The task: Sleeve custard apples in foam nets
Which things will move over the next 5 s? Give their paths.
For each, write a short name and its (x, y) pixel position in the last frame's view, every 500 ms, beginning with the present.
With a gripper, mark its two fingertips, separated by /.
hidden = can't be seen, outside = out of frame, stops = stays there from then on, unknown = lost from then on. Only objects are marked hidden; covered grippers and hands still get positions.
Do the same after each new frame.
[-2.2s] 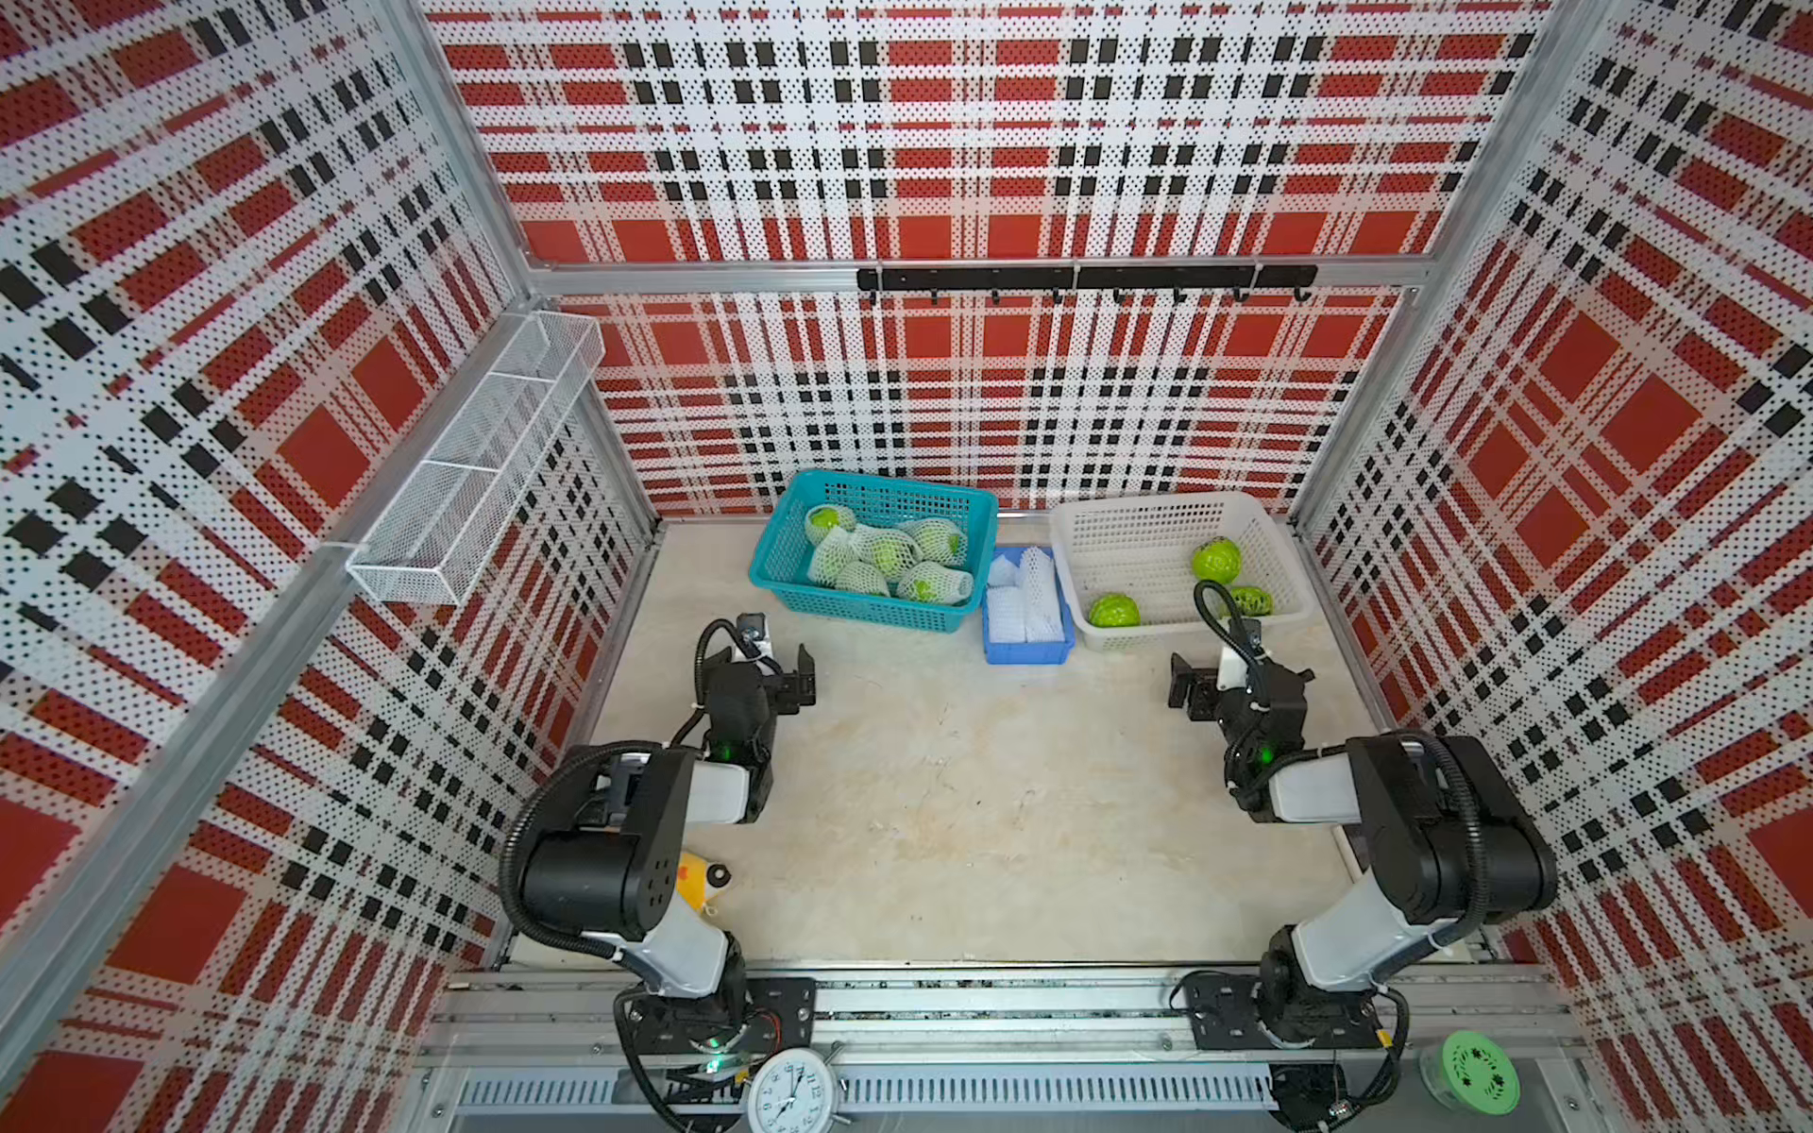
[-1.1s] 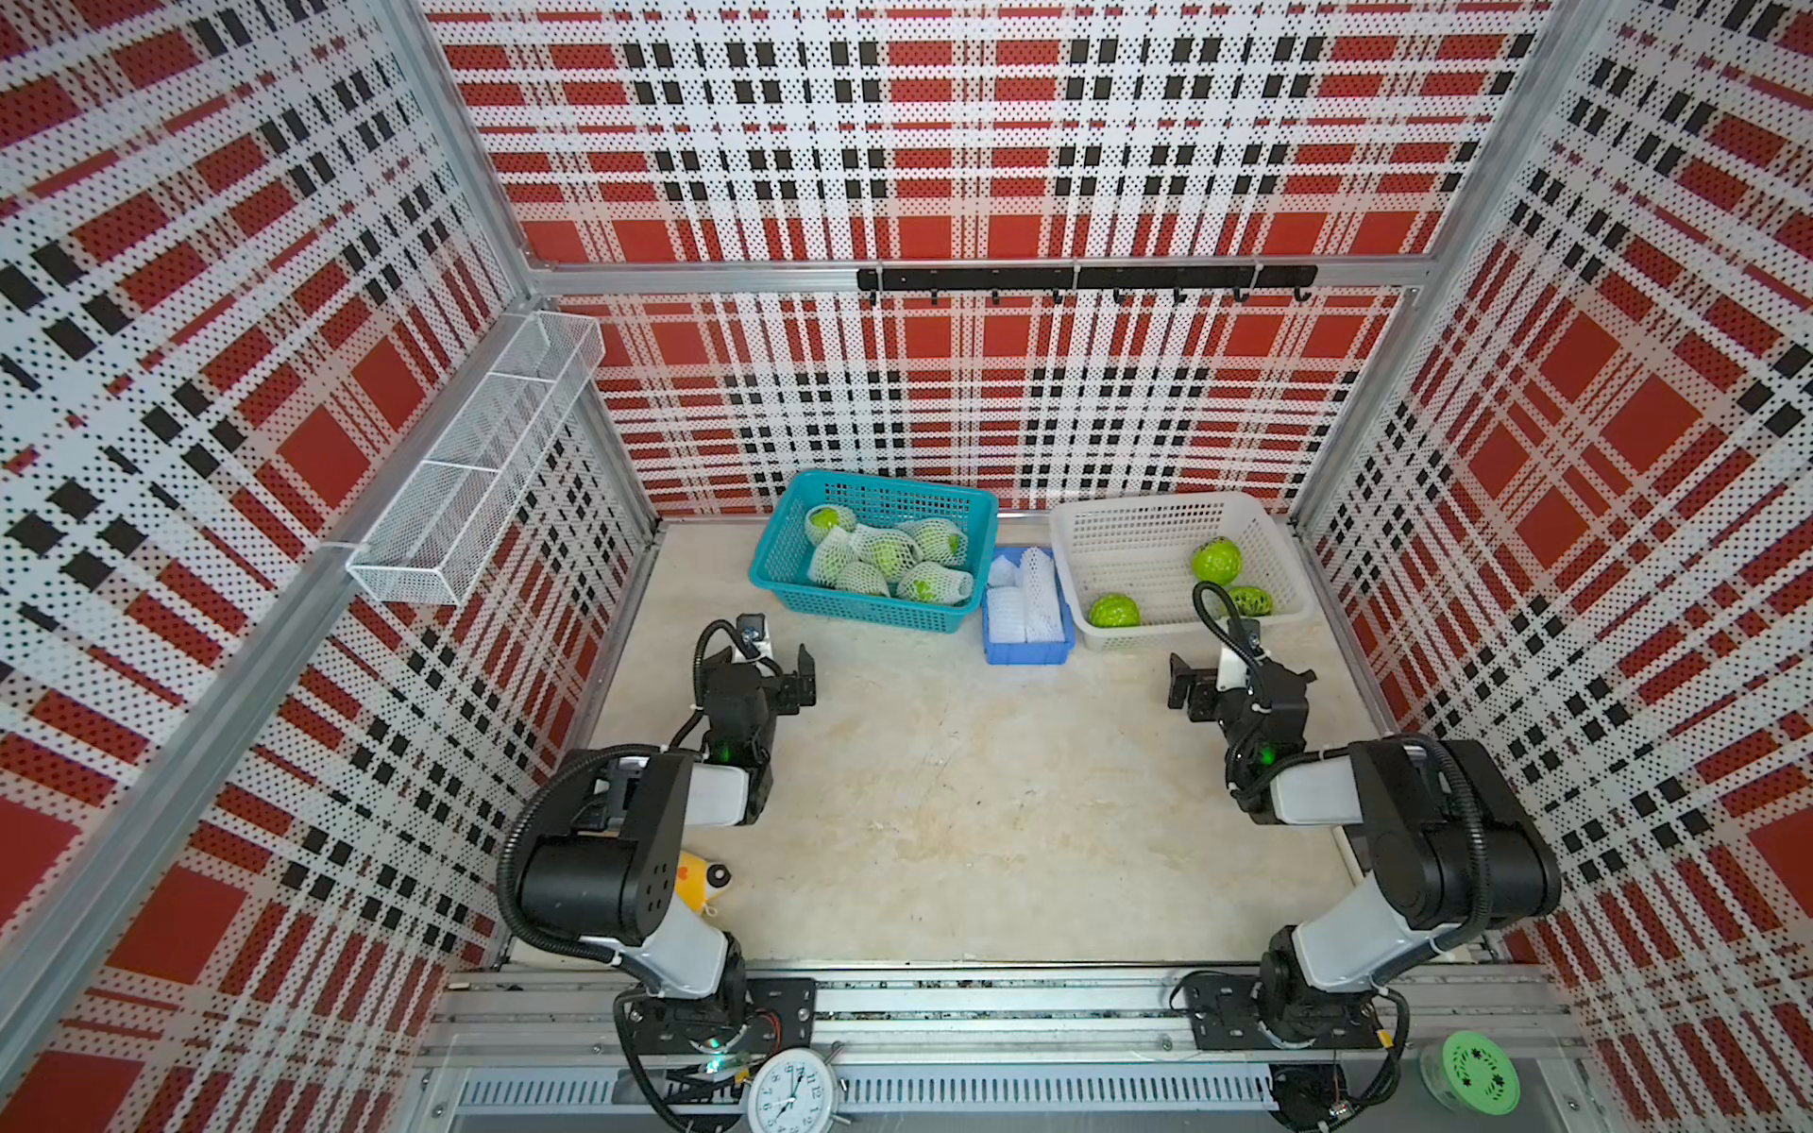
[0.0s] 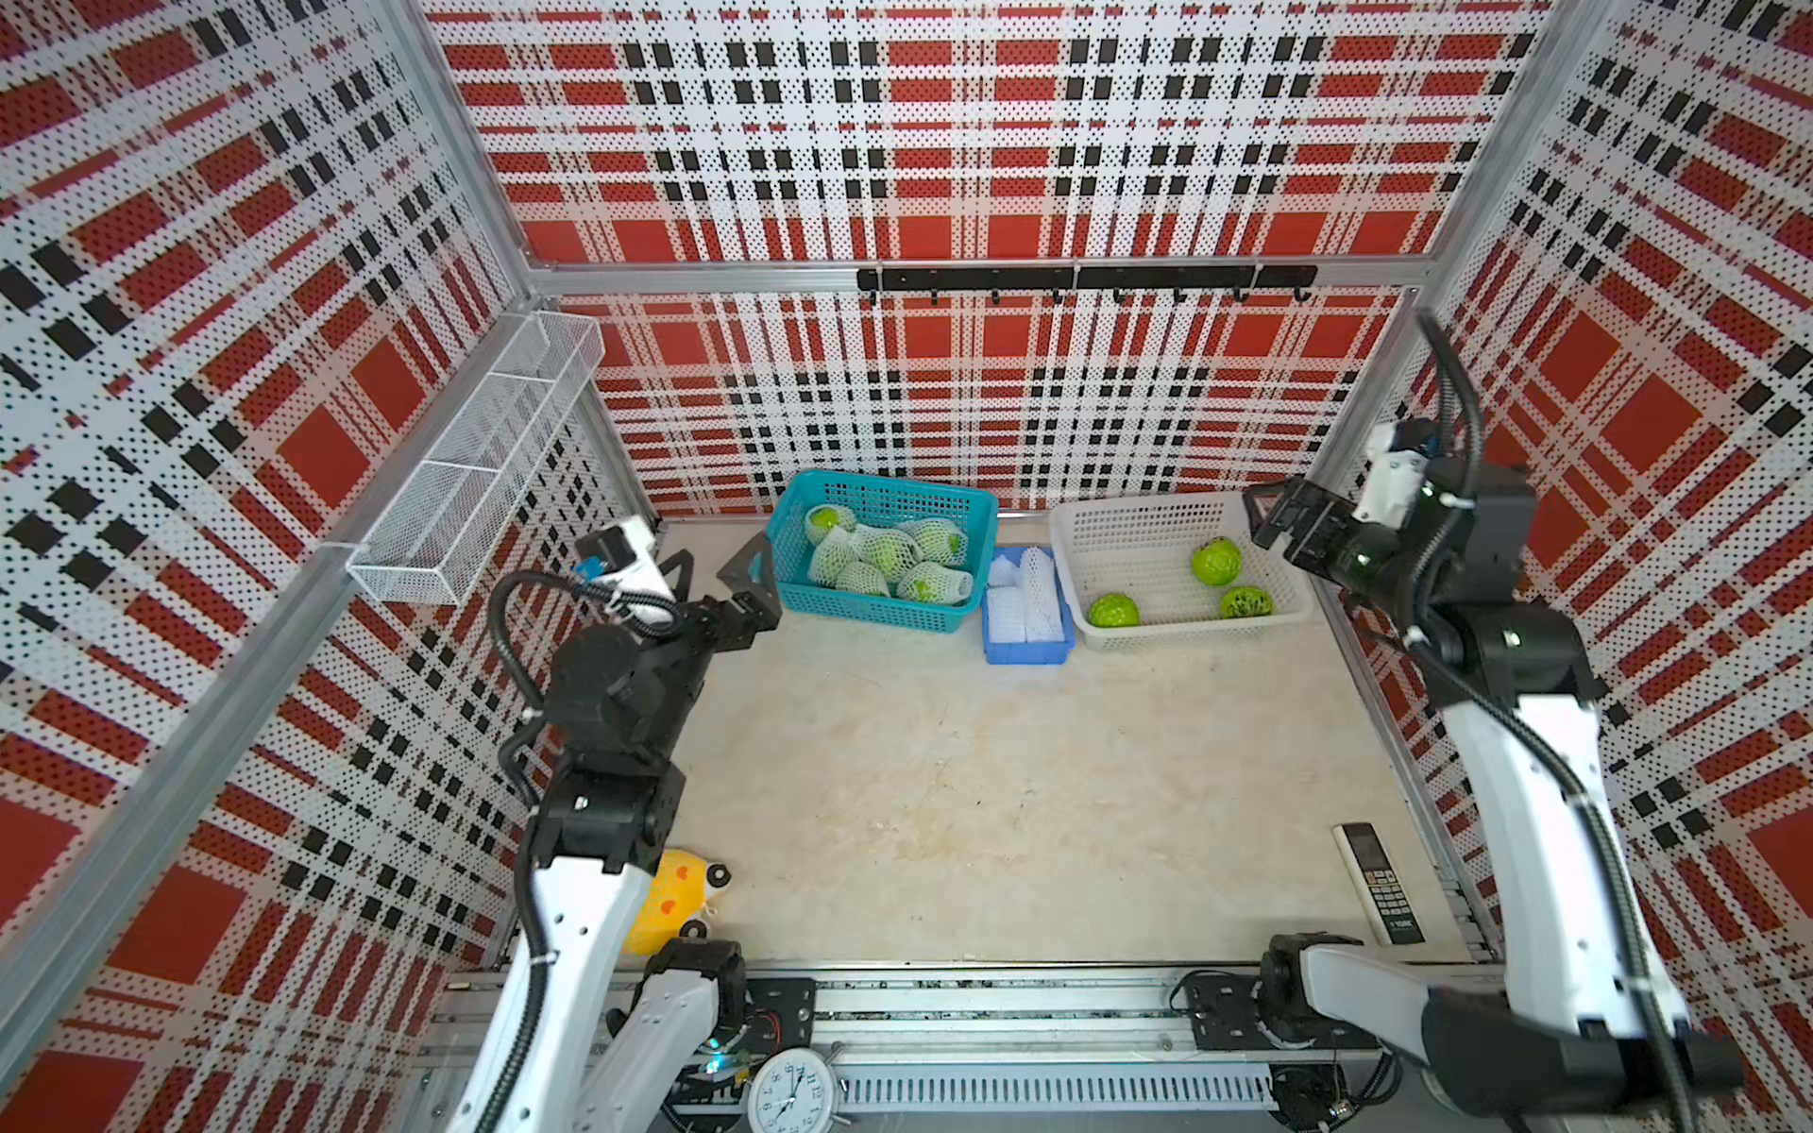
green custard apple: (1113, 612) (1113, 612) (1113, 612) (1113, 612) (1121, 598) (1117, 608) (1076, 685) (1036, 751) (1000, 802) stops
robot's left gripper: (696, 552)/(770, 538) (897, 574)/(971, 598) (933, 602)/(1003, 630) (932, 597)/(1003, 625) (922, 596)/(995, 620) (919, 587)/(994, 611) (880, 607)/(957, 621) (827, 718)/(897, 707) (816, 740)/(888, 727) (815, 738)/(885, 723) (829, 721)/(900, 714)
robot's right gripper: (1246, 492)/(1314, 525) (1117, 573)/(1179, 595) (1093, 591)/(1150, 612) (1092, 607)/(1140, 625) (1097, 598)/(1139, 614) (1125, 536)/(1171, 551) (1067, 610)/(1115, 606) (1025, 788)/(1069, 767) (975, 816)/(1026, 784) (958, 787)/(1018, 752) (1001, 645)/(1060, 633)

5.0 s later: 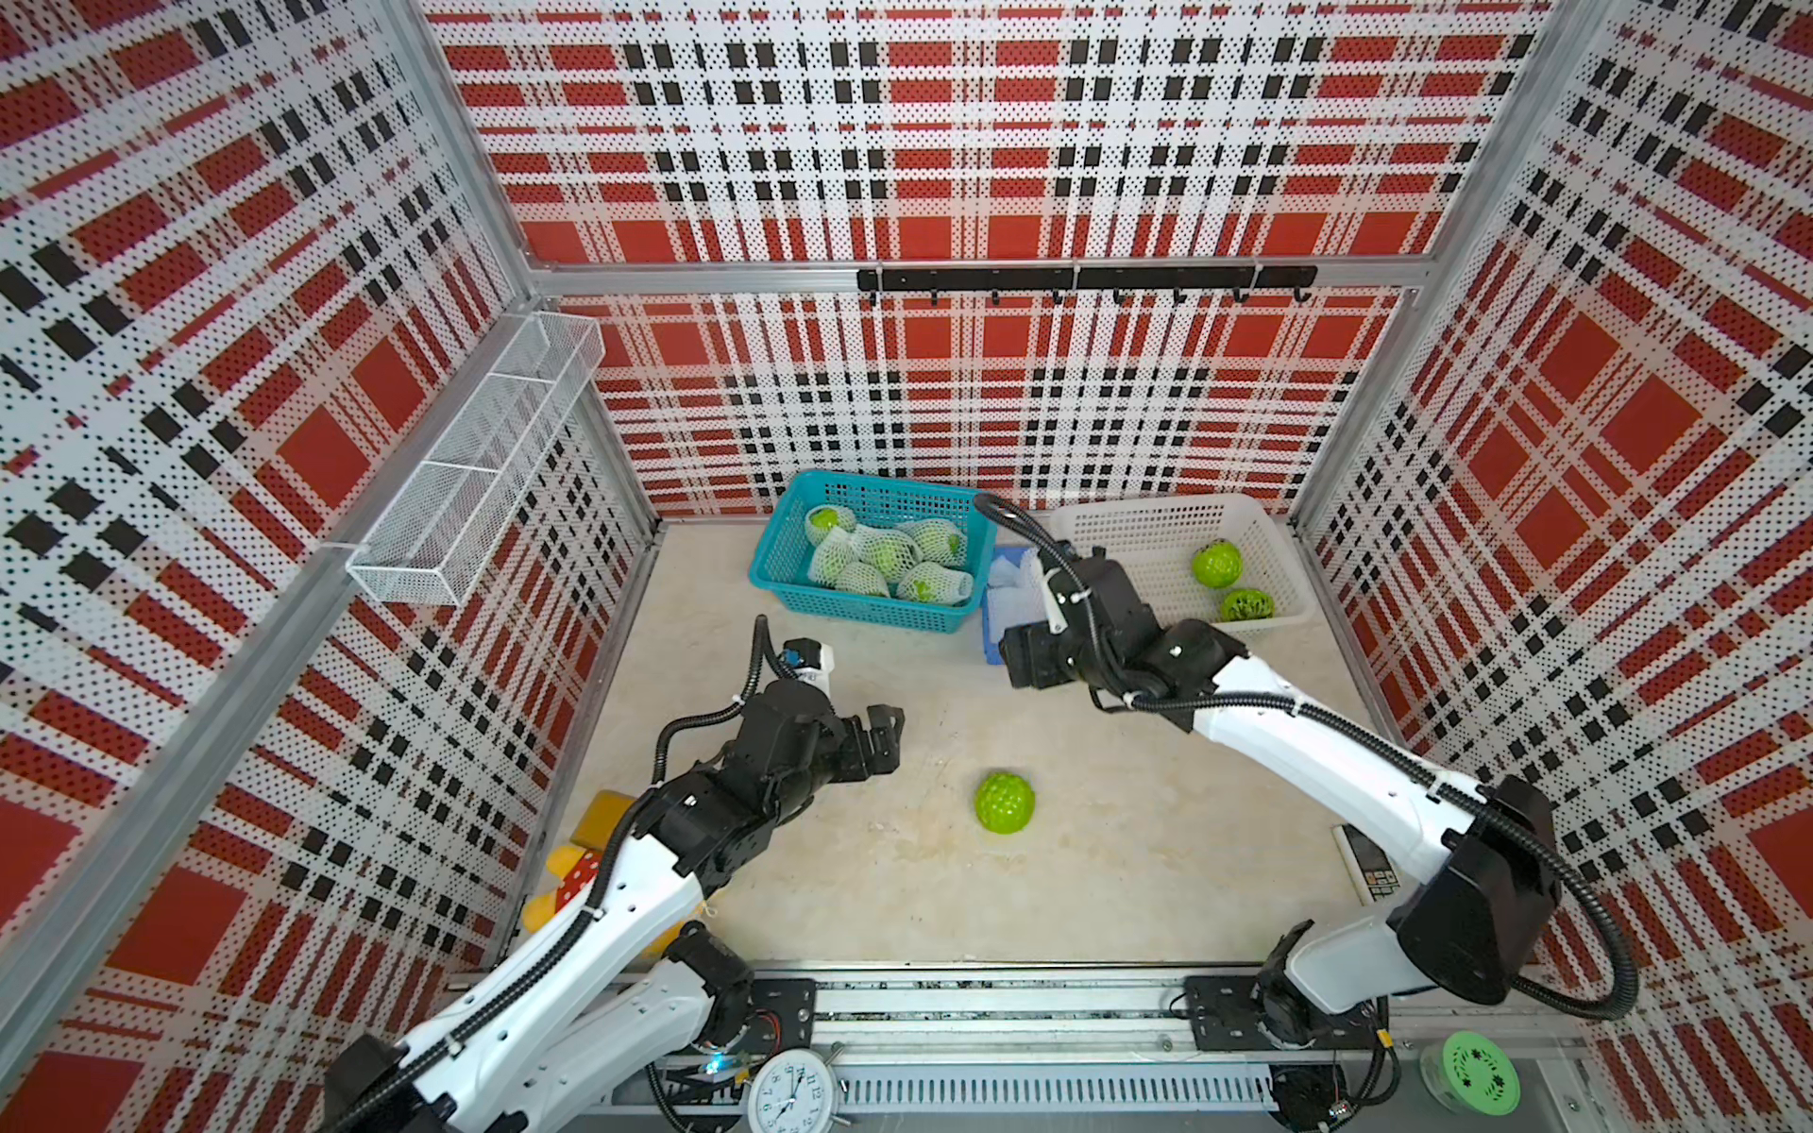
white foam net sleeve: (1040, 595) (1040, 595) (1040, 595) (1040, 595) (1037, 596) (1035, 597) (1034, 635) (1032, 683) (1022, 672) (1012, 662) (1007, 654)
robot's left gripper: (829, 721)/(900, 714) (859, 691)/(927, 689) (854, 680)/(920, 677) (850, 678)/(915, 673) (848, 677)/(912, 671) (845, 671)/(909, 665) (872, 671)/(928, 670) (950, 697)/(983, 708) (971, 710)/(997, 722) (981, 690)/(998, 702) (988, 688)/(1006, 698)
robot's right gripper: (1001, 645)/(1060, 633) (1013, 598)/(1059, 597) (1011, 572)/(1042, 573) (1018, 576)/(1045, 576) (1029, 577)/(1040, 577) (1042, 571)/(1046, 570) (1033, 586)/(1036, 586) (1039, 692)/(1040, 690) (1027, 677)/(1028, 675) (1021, 656)/(1022, 654) (1020, 643)/(1021, 642)

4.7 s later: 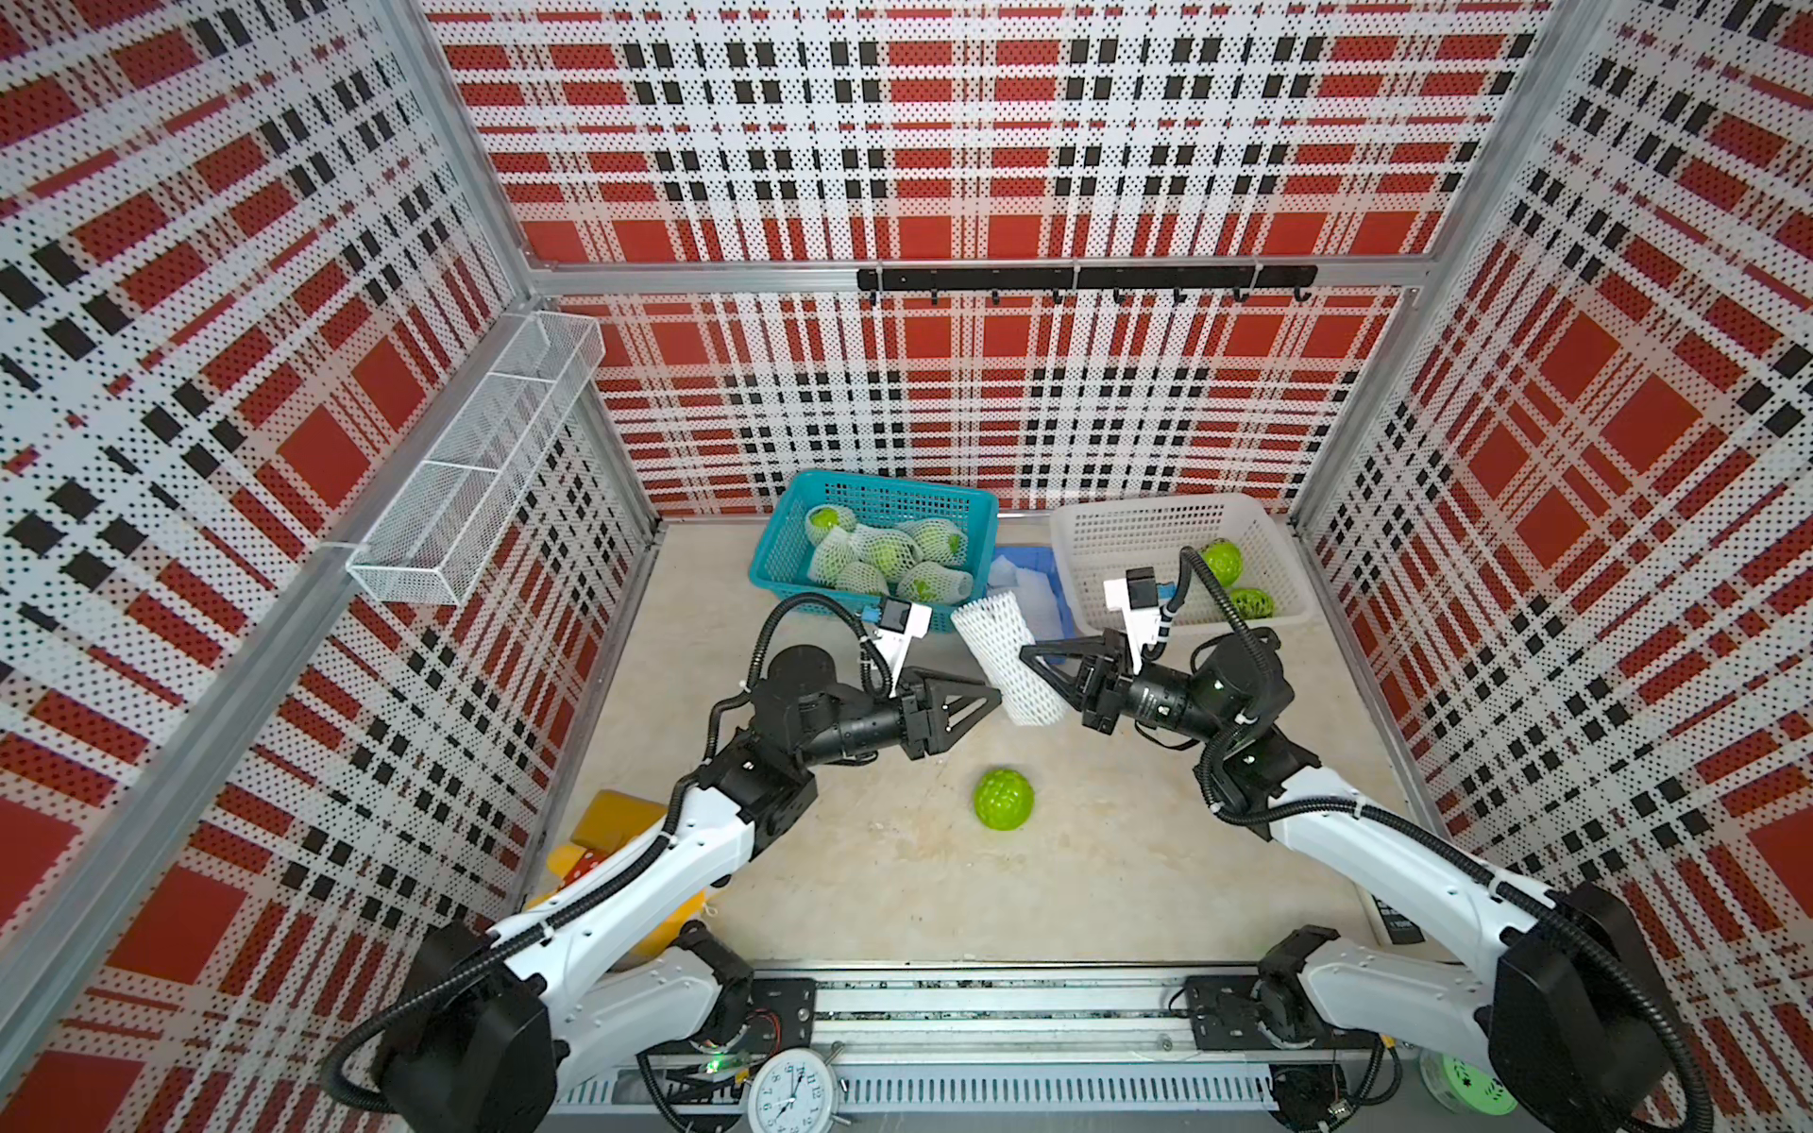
white foam net sleeve: (1009, 657) (1006, 651) (1006, 651) (1011, 654) (1009, 663) (1003, 686) (1009, 711) stops
robot's left gripper: (985, 688)/(1000, 698) (988, 684)/(1006, 693) (1003, 687)/(1013, 693) (1005, 687)/(1008, 689) (1001, 697)/(1003, 698) (984, 706)/(985, 709) (987, 732)/(987, 737) (996, 736)/(996, 741) stops
robot's right gripper: (1022, 650)/(1023, 648) (1021, 641)/(1021, 639) (1021, 641)/(1021, 639) (1024, 646)/(1025, 644) (1036, 651)/(1043, 637) (1093, 674)/(1099, 654) (1057, 758)/(1057, 725) (1040, 763)/(1039, 729) (1038, 753)/(1039, 728) (1038, 744)/(1039, 731) (1036, 738)/(1036, 736)

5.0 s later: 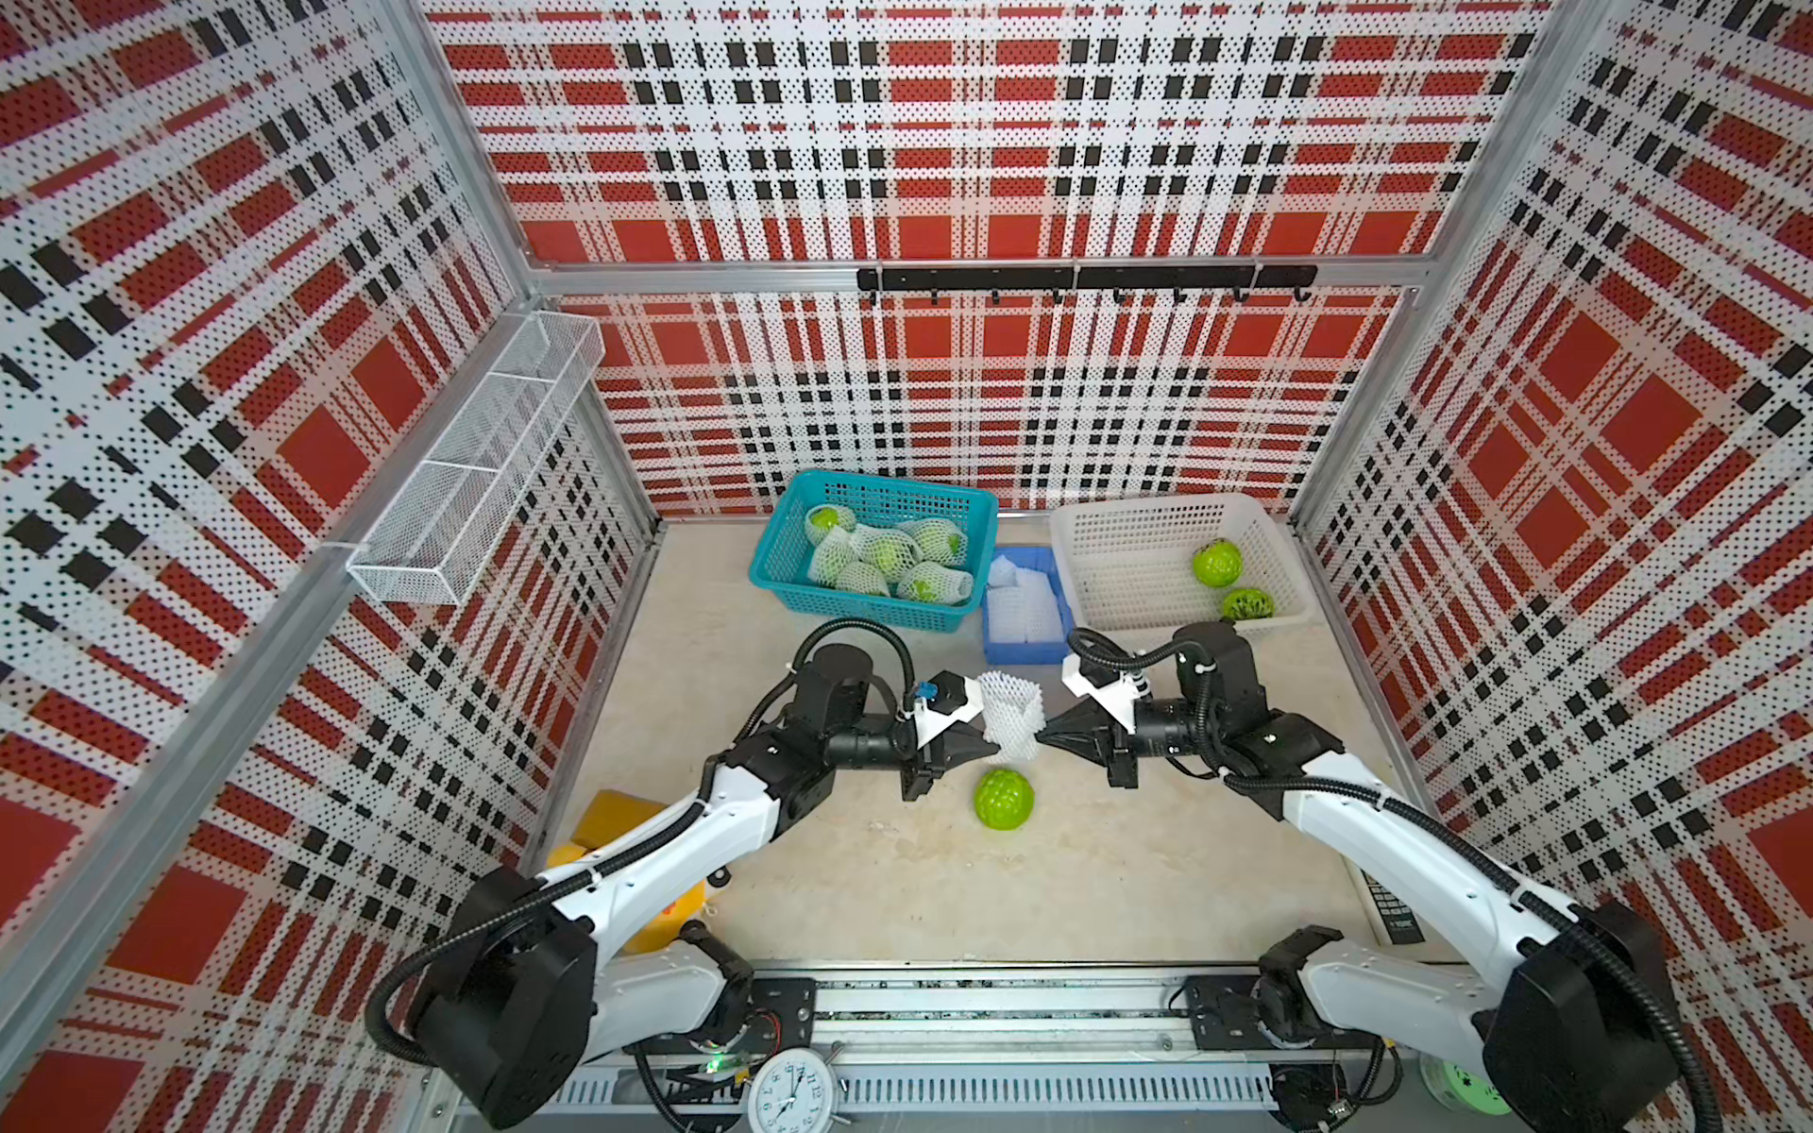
white foam net sleeve: (1009, 717) (1006, 731) (1003, 751) (1010, 744) (1014, 750) (1016, 760) (1018, 771) (1020, 782) stops
robot's left gripper: (997, 746)/(998, 750) (994, 754)/(995, 758) (1001, 772)/(1002, 775) (1002, 762)/(1003, 765) (1000, 768)/(1002, 772) (999, 775)/(1001, 779) (997, 792)/(999, 796) (995, 800)/(997, 804) (1000, 803)/(1002, 808) (994, 797)/(1007, 823) (993, 791)/(1009, 822)
robot's right gripper: (1036, 738)/(1036, 736) (1033, 757)/(1033, 756) (1035, 765)/(1035, 764) (1034, 765)/(1034, 764) (1030, 771)/(1031, 769) (1029, 776)/(1030, 775) (1033, 790)/(1033, 789) (1035, 796)/(1036, 795) stops

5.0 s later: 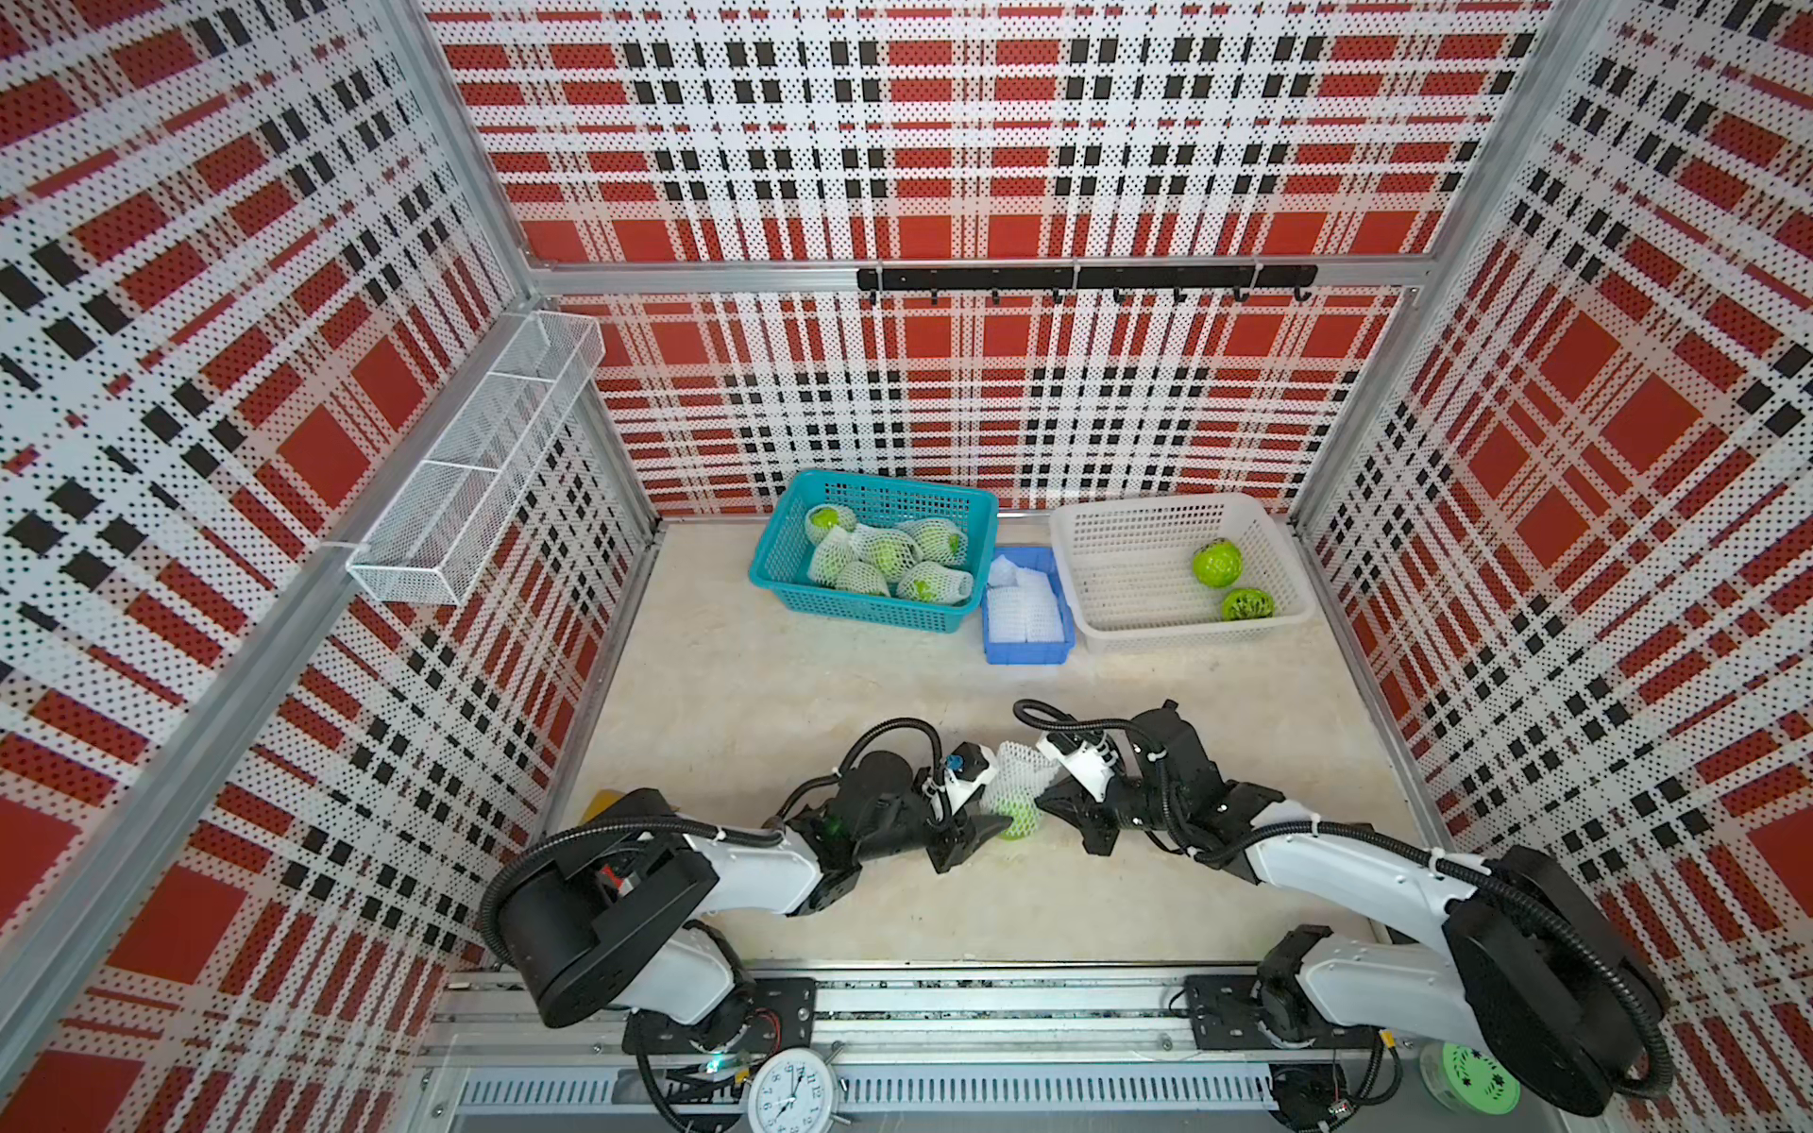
green custard apple: (1011, 810) (1010, 810) (1008, 811) (1003, 813) (1000, 813) (998, 813) (990, 813) (980, 806) (973, 798) stops
robot's left gripper: (993, 791)/(1009, 822) (986, 783)/(1010, 825) (980, 781)/(1007, 825) (956, 754)/(993, 802) (957, 782)/(994, 828) (965, 774)/(1005, 819) (972, 779)/(1009, 824) (964, 776)/(1001, 819) (957, 767)/(993, 805) stops
robot's right gripper: (1036, 804)/(1037, 803) (1038, 814)/(1038, 813) (1037, 815)/(1037, 814) (1035, 811)/(1035, 810) (1030, 810)/(1031, 809) (1026, 812)/(1027, 811) (1025, 813)/(1026, 809) (1023, 810)/(1030, 798) (1037, 788)/(1048, 767) (1058, 687)/(1091, 660) (1002, 731)/(1030, 719)

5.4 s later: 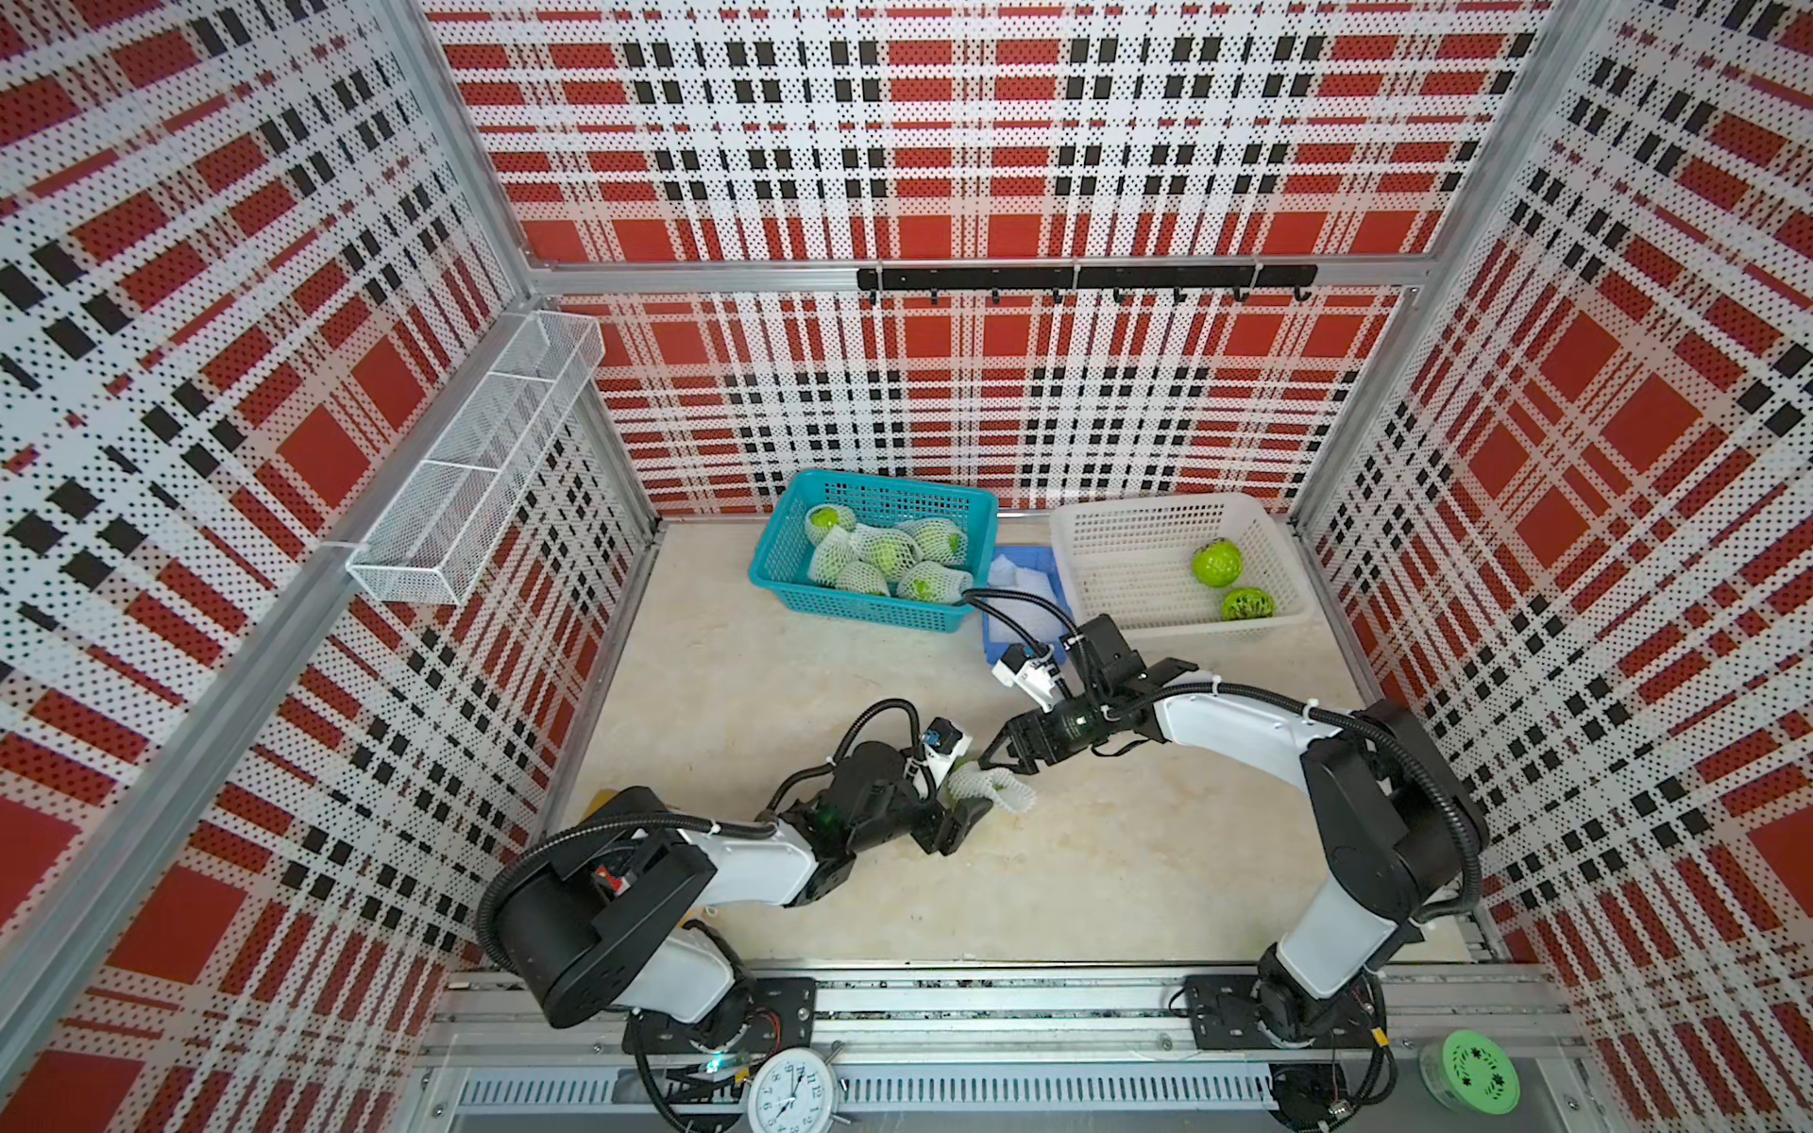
white foam net sleeve: (989, 790) (984, 779) (980, 768) stops

